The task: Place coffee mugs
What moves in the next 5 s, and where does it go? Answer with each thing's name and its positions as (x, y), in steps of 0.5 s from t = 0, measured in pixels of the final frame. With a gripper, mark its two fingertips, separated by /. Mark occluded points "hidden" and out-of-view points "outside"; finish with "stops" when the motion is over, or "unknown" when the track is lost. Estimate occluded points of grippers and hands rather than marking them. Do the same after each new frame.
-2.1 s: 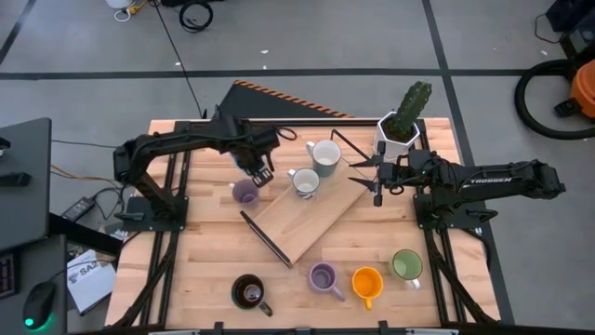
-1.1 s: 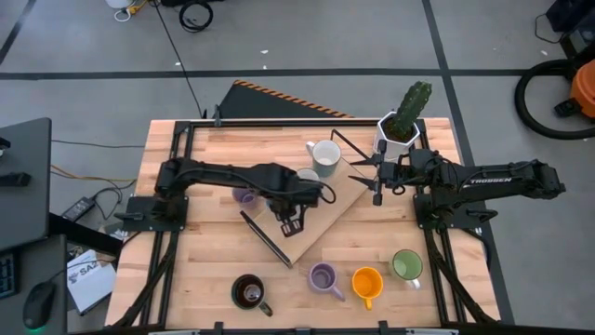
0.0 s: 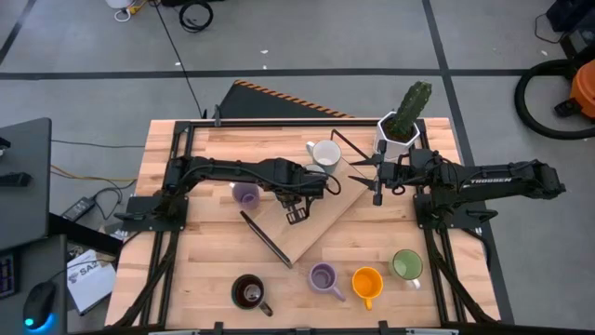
robot's left gripper: (291, 196)/(292, 196) (289, 206)/(290, 207) (289, 202)/(289, 203) (291, 202)/(292, 204) (294, 202)/(295, 207) (294, 199)/(297, 211) (284, 189)/(287, 201) (254, 193)/(260, 201) (247, 198)/(253, 204) (250, 199)/(252, 202) (254, 196)/(255, 196)

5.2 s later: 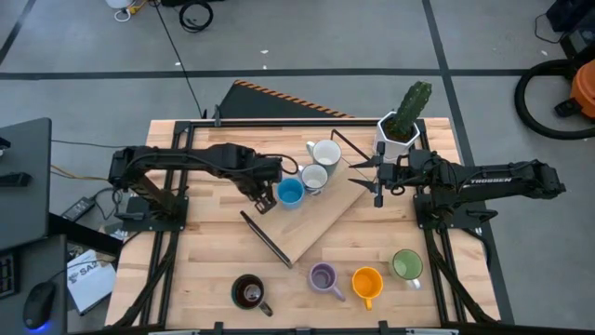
robot's left gripper: (260, 193)/(260, 193) (267, 200)/(268, 201) (272, 204)/(272, 205) (267, 214)/(267, 214) (275, 223)/(275, 224) (271, 227)/(271, 227) (273, 226)/(274, 229) (274, 223)/(277, 232) (277, 211)/(278, 222) (285, 185)/(284, 196) (288, 186)/(286, 196)
robot's right gripper: (348, 178)/(349, 167) (348, 175)/(349, 165) (348, 172)/(349, 161) (348, 171)/(349, 160) (348, 172)/(349, 161) (348, 172)/(349, 161) (348, 172)/(349, 161) (348, 172)/(349, 161) (348, 172)/(349, 162) (350, 155)/(352, 146) (352, 152)/(356, 143)

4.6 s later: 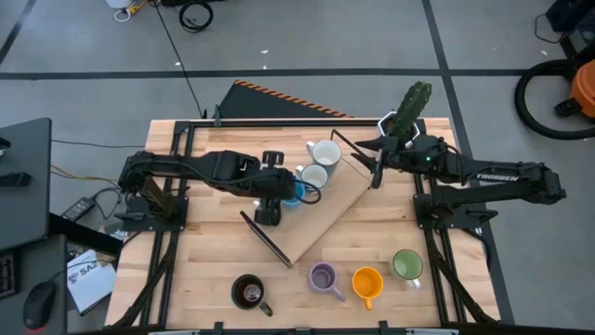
green mug: (406, 266) (406, 266) (406, 266) (406, 266) (406, 266) (406, 266) (407, 266) (401, 249) (392, 221) (376, 198) (359, 176)
robot's left gripper: (286, 184)/(285, 195) (285, 184)/(283, 194) (276, 172)/(276, 183) (270, 173)/(271, 183) (268, 168)/(270, 178) stops
robot's right gripper: (351, 153)/(354, 144) (352, 153)/(355, 145) (343, 169)/(345, 160) (360, 205)/(363, 197) (388, 242)/(390, 234) (390, 269)/(397, 264) (394, 271)/(401, 265) (397, 265)/(397, 264) (387, 239)/(387, 239) (357, 204)/(358, 203) (347, 190)/(348, 189)

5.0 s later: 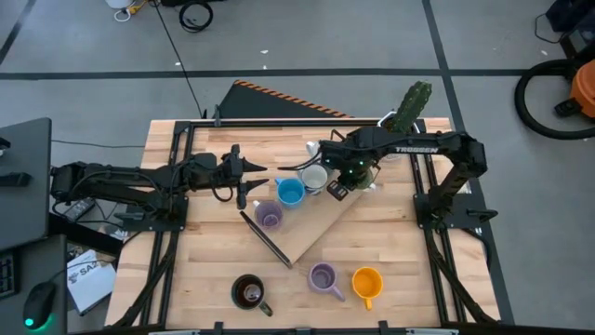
yellow mug: (367, 284) (367, 284) (367, 284) (367, 284) (367, 284) (367, 284) (367, 284) (367, 284) (369, 282) (373, 267) (359, 236)
robot's left gripper: (268, 169)/(269, 179) (267, 169)/(269, 179) (267, 171)/(268, 180) (267, 171)/(268, 180) (266, 173)/(268, 182) (266, 181)/(267, 191) (266, 177)/(267, 186) (265, 170)/(267, 179) (265, 171)/(267, 180) (263, 173)/(265, 183) (262, 175)/(263, 184)
robot's right gripper: (347, 190)/(348, 189) (346, 187)/(347, 186) (342, 183)/(346, 180) (338, 176)/(344, 171) (344, 206)/(349, 198) (356, 258)/(360, 249) (359, 284)/(364, 275) (351, 287)/(358, 281) (354, 288)/(359, 283) (368, 280)/(368, 280) (355, 248)/(355, 248)

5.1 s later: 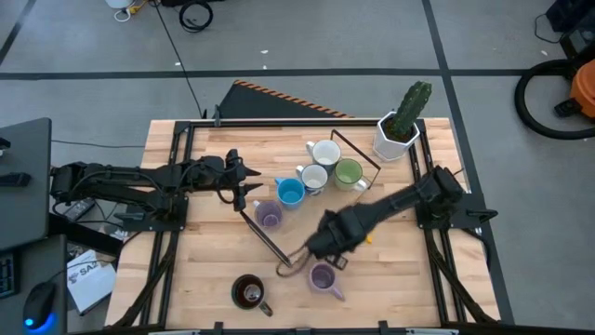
yellow mug: (353, 229) (341, 205) (336, 197) (336, 200) (336, 199) stops
robot's right gripper: (349, 240)/(349, 240) (337, 214)/(337, 214) (331, 207)/(331, 207) (331, 210)/(331, 210) (334, 210)/(334, 209) (331, 208)/(331, 207) (330, 210)/(332, 205) (331, 208)/(335, 201) (332, 221)/(337, 213) (326, 259)/(331, 251) (320, 271)/(324, 264)

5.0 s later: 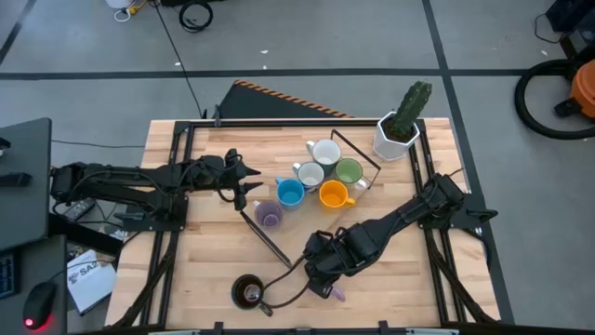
lavender mug: (324, 279) (324, 279) hidden hidden hidden hidden hidden (325, 278) (328, 274) (333, 269) hidden
robot's right gripper: (320, 271)/(324, 264) (316, 282)/(320, 274) (317, 284)/(320, 276) (317, 288)/(319, 275) (318, 292)/(320, 278) (319, 293)/(321, 279) (320, 295)/(321, 281) (324, 296)/(325, 282) (328, 289)/(329, 279) (328, 286)/(328, 284) (327, 282)/(326, 280)

